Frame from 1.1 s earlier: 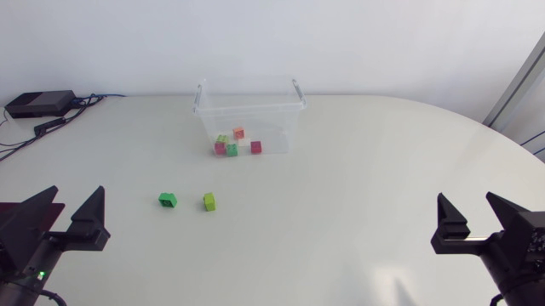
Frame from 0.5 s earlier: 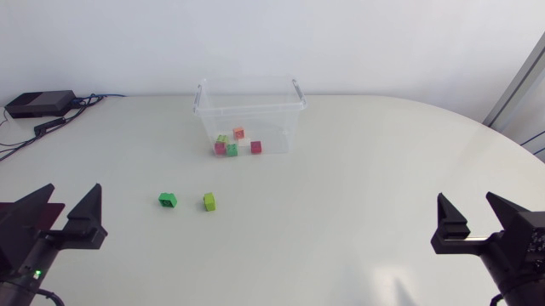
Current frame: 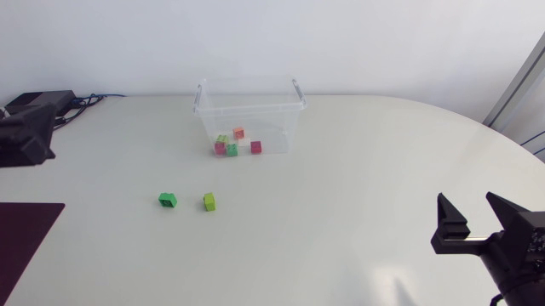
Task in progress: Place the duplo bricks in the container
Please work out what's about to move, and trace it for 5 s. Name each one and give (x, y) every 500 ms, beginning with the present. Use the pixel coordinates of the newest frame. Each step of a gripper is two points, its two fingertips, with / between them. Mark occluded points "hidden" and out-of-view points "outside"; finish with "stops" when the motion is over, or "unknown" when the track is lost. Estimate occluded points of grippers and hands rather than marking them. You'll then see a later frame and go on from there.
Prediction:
green duplo brick: (168, 200) (168, 200) (168, 200) (168, 200) (168, 200) (167, 181) (169, 110) (193, 76) (216, 101) (239, 126) (248, 136)
red duplo brick: (256, 147) (256, 147) (256, 147) (256, 147) (256, 147) (256, 147) (256, 147) (256, 147) (262, 146) (268, 145) (270, 144)
robot's left gripper: (10, 116)/(65, 112) (107, 155)/(148, 153) (139, 187)/(172, 191) (151, 199)/(181, 204) (160, 201)/(178, 204) (161, 194)/(172, 196) (165, 112)/(176, 114) (190, 76)/(201, 77) (209, 82)/(227, 84) (169, 44)/(202, 53) (185, 140)/(200, 166)

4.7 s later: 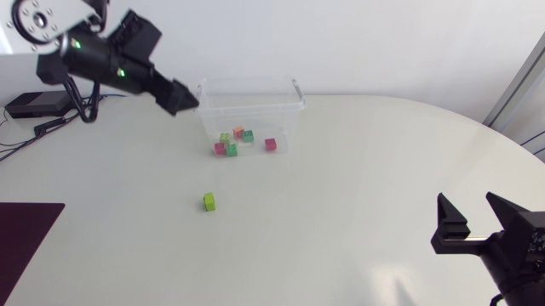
lime duplo brick: (209, 201) (209, 201) (209, 201) (208, 190) (206, 175) (207, 115) (212, 71) (229, 102) (244, 140) stops
robot's left gripper: (175, 94)/(201, 112) (194, 167)/(204, 195) (202, 183)/(208, 211) (209, 195)/(213, 220) (208, 204)/(209, 213) (205, 103)/(210, 111) (208, 71)/(217, 75) (220, 85)/(234, 91) (179, 44)/(211, 56) (107, 39)/(150, 52) (64, 90)/(116, 102)

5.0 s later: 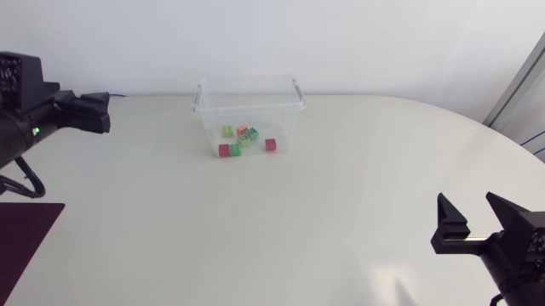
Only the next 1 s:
robot's left gripper: (64, 90)/(116, 102) (64, 131)/(116, 141) (60, 152)/(113, 161)

